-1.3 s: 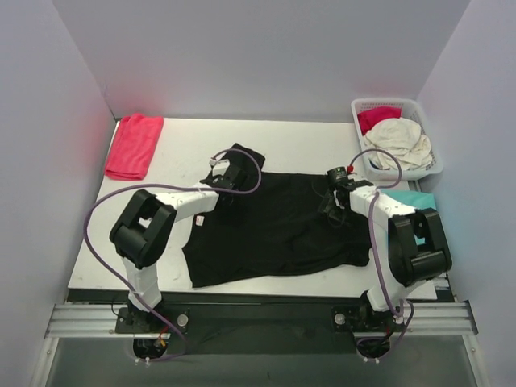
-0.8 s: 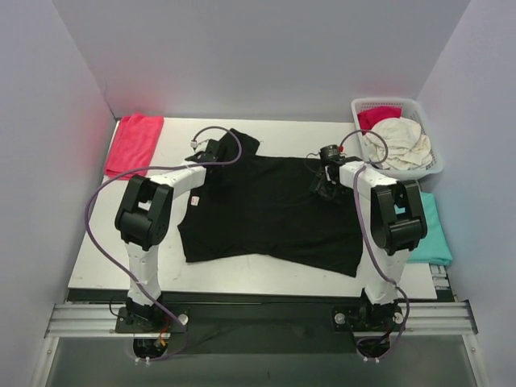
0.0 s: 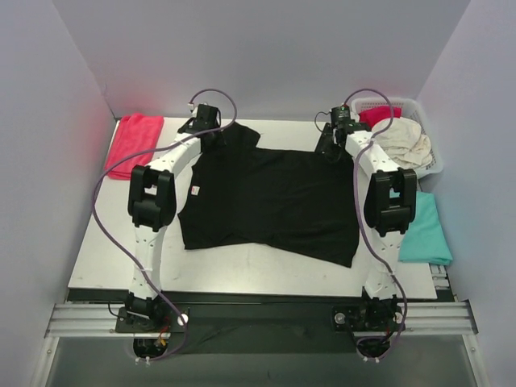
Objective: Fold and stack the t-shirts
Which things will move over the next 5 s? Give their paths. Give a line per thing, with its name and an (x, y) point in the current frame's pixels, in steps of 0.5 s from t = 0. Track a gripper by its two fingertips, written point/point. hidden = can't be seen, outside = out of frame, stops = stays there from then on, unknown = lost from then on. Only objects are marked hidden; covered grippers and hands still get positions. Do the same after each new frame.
black t-shirt: (269, 197) (269, 190) (269, 183) (269, 176) stops
left gripper: (207, 150)/(219, 151) (210, 151)/(222, 152) (212, 152)/(224, 153) (214, 153)/(226, 154) (203, 158)/(216, 159) (186, 176)/(198, 177) (179, 193)/(191, 193) (178, 198)/(190, 198) (178, 200)/(189, 200) (179, 198)/(187, 198) (179, 192)/(183, 192)
right gripper: (317, 151)/(335, 160) (315, 154)/(334, 163) (313, 157)/(333, 165) (311, 159)/(332, 167) (312, 160)/(333, 168) (310, 180)/(332, 188) (313, 198)/(334, 204) (313, 198)/(334, 204) (313, 199)/(334, 206) (316, 205)/(337, 213) (322, 215)/(340, 223)

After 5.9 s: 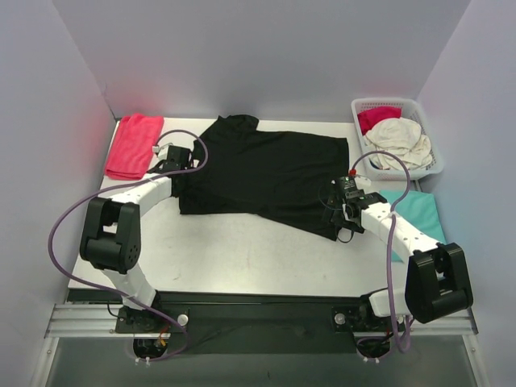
right gripper: (323, 219)/(342, 227) (323, 219)/(342, 228) (322, 220)/(341, 228) (322, 219)/(340, 227) (322, 219)/(340, 227) (322, 219)/(340, 227) (323, 225)/(340, 233) (323, 233)/(337, 240) (322, 234)/(332, 239) (324, 235)/(329, 238) (325, 235)/(328, 237)

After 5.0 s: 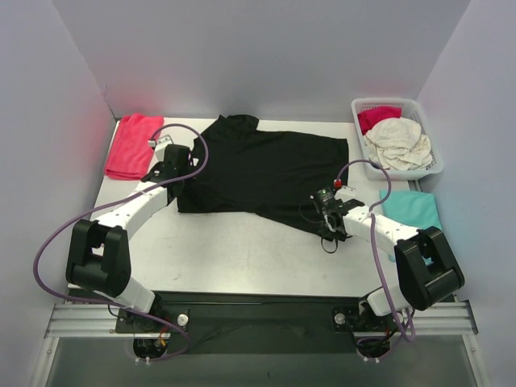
black t-shirt: (264, 174) (265, 175) (265, 179) (267, 186) (266, 191) (265, 190) (264, 185) stops
left gripper: (177, 195)/(181, 195) (177, 196)/(180, 196) (172, 206)/(175, 206) (167, 218)/(170, 218) (166, 223)/(169, 223) (180, 209)/(184, 209) (199, 189)/(202, 189) (210, 181)/(213, 181) (215, 176)/(220, 177) (215, 169)/(226, 170) (199, 201)/(211, 203)
right gripper: (325, 235)/(328, 237) (327, 237)/(330, 238) (340, 241)/(343, 243) (350, 253)/(353, 255) (354, 258)/(357, 260) (353, 249)/(356, 250) (349, 231)/(352, 232) (344, 218)/(347, 219) (336, 209)/(342, 211) (331, 203)/(343, 208) (316, 211)/(333, 216)

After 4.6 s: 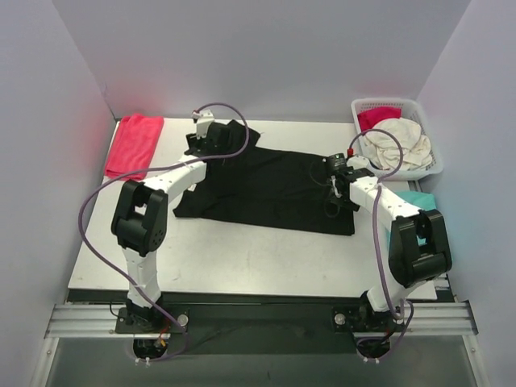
black t-shirt: (264, 184) (264, 184) (263, 185) (261, 188) (265, 195) (268, 198) stops
left gripper: (215, 167)/(227, 168) (197, 204)/(210, 205) (190, 211)/(202, 212) (180, 217)/(191, 220) (173, 222)/(185, 225) (181, 216)/(193, 218) (195, 218)/(207, 220) (202, 210)/(214, 213) (215, 198)/(227, 200) (234, 183)/(246, 186) (219, 194)/(231, 196)
right gripper: (330, 202)/(343, 207) (313, 212)/(332, 218) (304, 214)/(327, 222) (306, 217)/(327, 225) (307, 223)/(327, 231) (302, 223)/(322, 229) (301, 222)/(320, 228) (300, 222)/(320, 228) (300, 223)/(319, 229) (299, 224)/(319, 230) (298, 226)/(318, 233)

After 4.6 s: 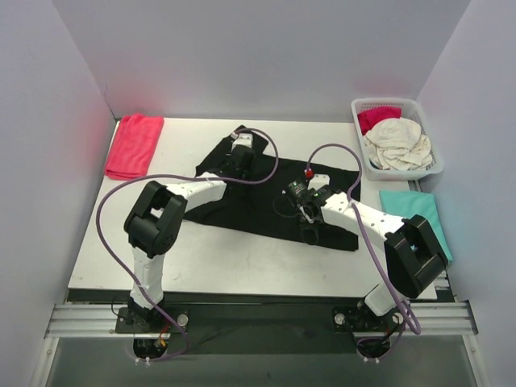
black t-shirt: (271, 193) (269, 194) (268, 195) (262, 202) (256, 217) (254, 224) stops
left gripper: (236, 181)/(248, 184) (217, 195)/(229, 198) (197, 209)/(209, 212) (182, 224)/(193, 227) (169, 237)/(181, 241) (180, 214)/(192, 216) (208, 162)/(221, 163) (219, 147)/(233, 145) (217, 153)/(231, 151) (217, 155)/(231, 152) (222, 153)/(229, 151)
right gripper: (299, 224)/(318, 231) (297, 226)/(317, 233) (296, 229)/(316, 236) (298, 235)/(318, 243) (299, 252)/(317, 260) (301, 242)/(320, 250) (308, 208)/(326, 215) stops

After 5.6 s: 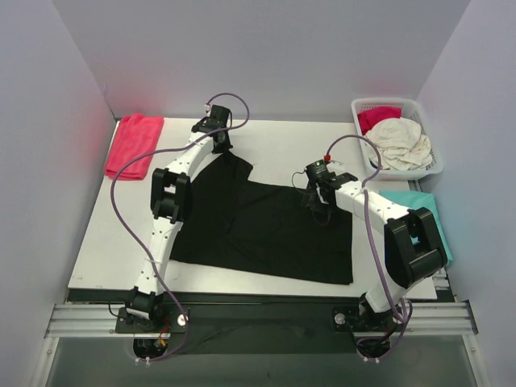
black t-shirt: (254, 224) (255, 223) (255, 223) (255, 223) (256, 222) (258, 220) (260, 219) (260, 220) (260, 225) (260, 230) (260, 235)
left gripper: (225, 151)/(228, 150) (226, 149)/(229, 148) (225, 146)/(228, 145) (225, 147)/(228, 147) (224, 146)/(228, 146) (223, 142)/(226, 141) (217, 139)/(220, 138) (206, 145)/(209, 144) (195, 161)/(198, 160) (188, 186)/(191, 186) (184, 214)/(187, 214)
right gripper: (307, 206)/(324, 213) (325, 194)/(340, 203) (336, 190)/(353, 198) (341, 193)/(353, 201) (346, 194)/(352, 198) (350, 194)/(354, 196) (353, 194)/(356, 196) (353, 200)/(356, 201) (354, 211)/(357, 212) (351, 224)/(355, 225) (347, 238)/(350, 239)

